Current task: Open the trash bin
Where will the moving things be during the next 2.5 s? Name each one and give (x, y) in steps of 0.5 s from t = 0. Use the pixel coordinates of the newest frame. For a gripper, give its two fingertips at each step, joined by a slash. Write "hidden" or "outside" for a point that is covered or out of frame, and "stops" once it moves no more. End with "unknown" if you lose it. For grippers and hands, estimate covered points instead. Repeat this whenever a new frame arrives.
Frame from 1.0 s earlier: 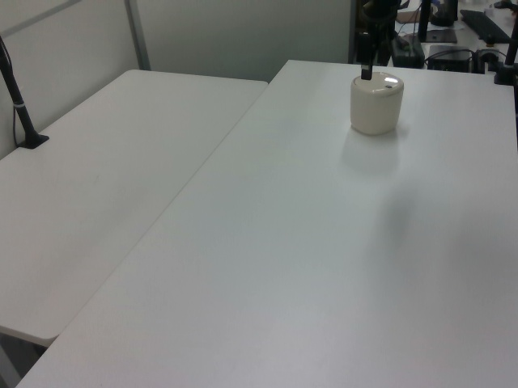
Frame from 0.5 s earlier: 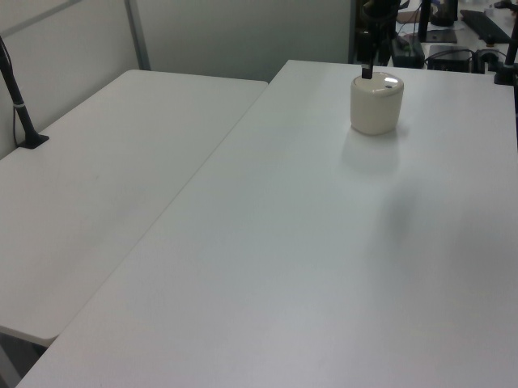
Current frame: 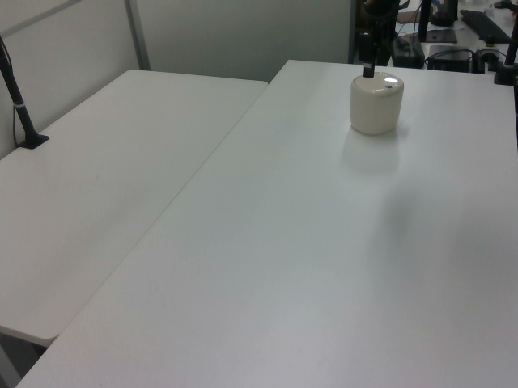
gripper: (381, 64)/(369, 77) (378, 54)/(377, 55) (378, 67)/(378, 67) (377, 86)/(377, 86) stops

